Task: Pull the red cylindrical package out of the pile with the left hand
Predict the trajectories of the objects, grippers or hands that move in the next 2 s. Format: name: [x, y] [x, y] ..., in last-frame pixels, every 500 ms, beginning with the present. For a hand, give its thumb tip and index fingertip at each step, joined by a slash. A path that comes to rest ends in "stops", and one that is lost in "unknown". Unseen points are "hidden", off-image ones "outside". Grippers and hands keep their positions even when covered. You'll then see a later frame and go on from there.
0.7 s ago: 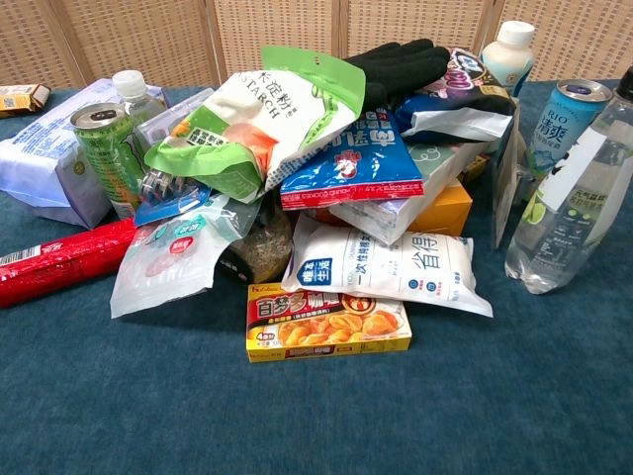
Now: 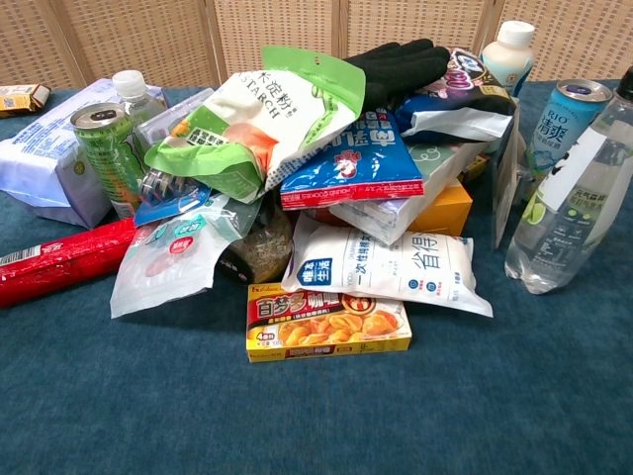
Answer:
red cylindrical package: [61, 262] [61, 262] [65, 264] [27, 218] [5, 42]
left robot hand: outside [4, 319]/[43, 205] [35, 312]/[46, 250] outside outside

